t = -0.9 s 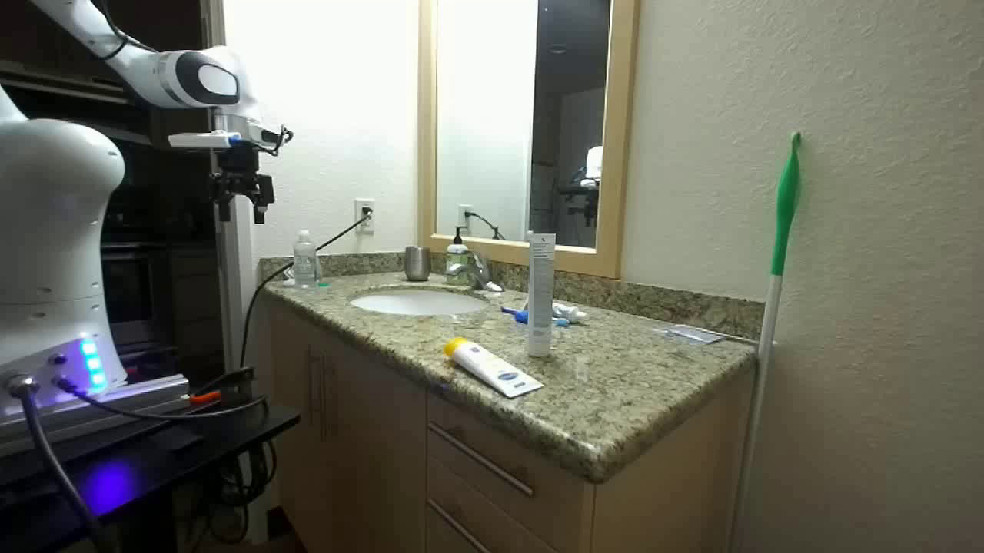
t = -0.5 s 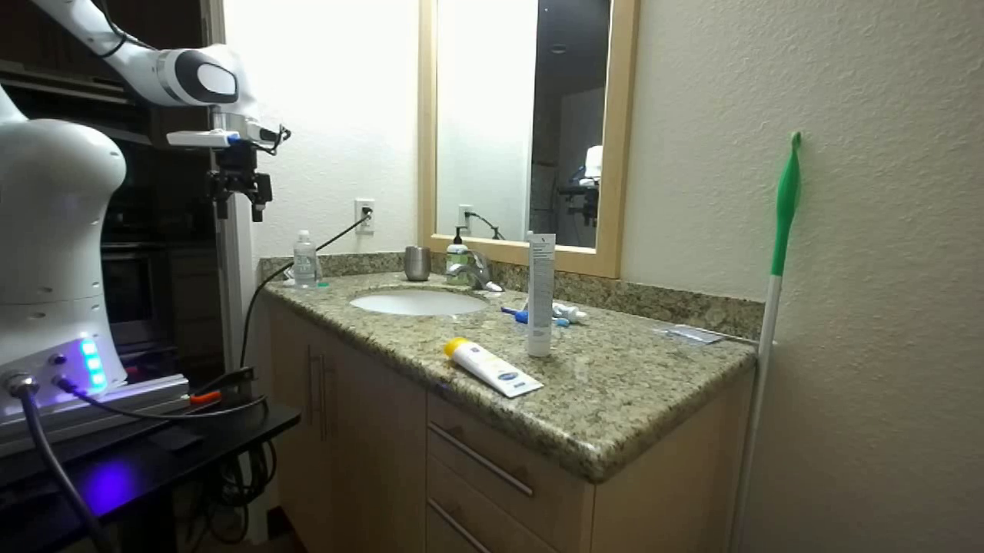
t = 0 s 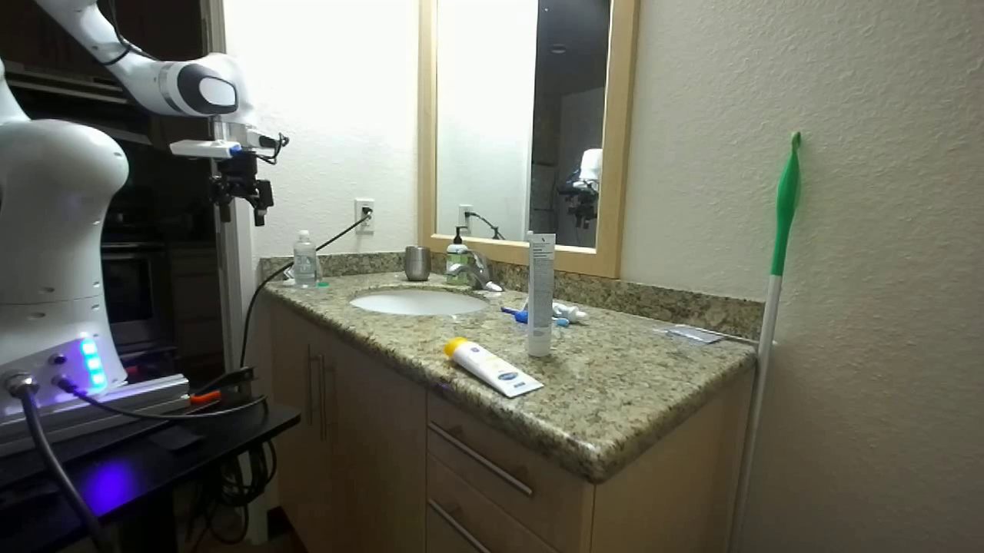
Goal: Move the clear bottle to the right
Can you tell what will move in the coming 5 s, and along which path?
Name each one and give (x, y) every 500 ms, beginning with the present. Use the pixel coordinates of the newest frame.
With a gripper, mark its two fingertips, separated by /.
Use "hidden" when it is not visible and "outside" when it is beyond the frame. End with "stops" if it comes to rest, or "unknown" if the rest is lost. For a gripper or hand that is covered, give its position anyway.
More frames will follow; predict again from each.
clear plastic bottle: (306, 261) (306, 261) (306, 261) (306, 261) (306, 261) (306, 261) (304, 261) (319, 244) (347, 215) (375, 188) (403, 166)
gripper: (261, 225)/(229, 222) (282, 226)/(256, 223) (294, 232)/(268, 229) (309, 240)/(284, 237) (310, 245)/(286, 241) (314, 244)/(291, 239) (315, 245)/(294, 240) (309, 246)/(295, 243) (339, 226)/(326, 222) (384, 167)/(376, 164) (420, 131)/(417, 128)

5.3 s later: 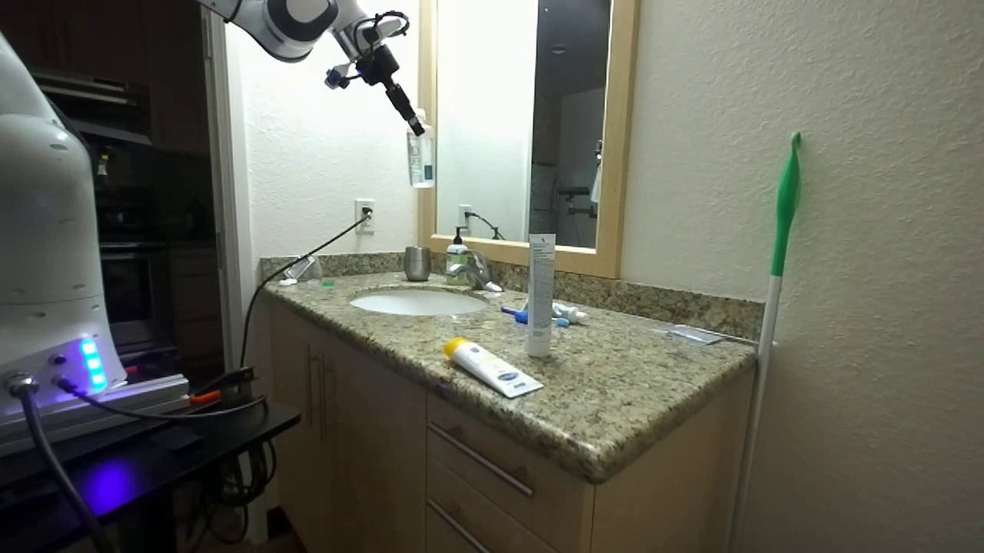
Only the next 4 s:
clear plastic bottle: (421, 152) (452, 188) (483, 223) (508, 256) (515, 273) (521, 286) (518, 297) stops
gripper: (422, 133)/(420, 130) (495, 152)/(498, 153) (517, 187)/(524, 187) (502, 239)/(511, 239) (512, 249)/(523, 245) (522, 261)/(537, 258) (514, 275)/(531, 269) (514, 276)/(530, 270) (496, 244)/(511, 241)

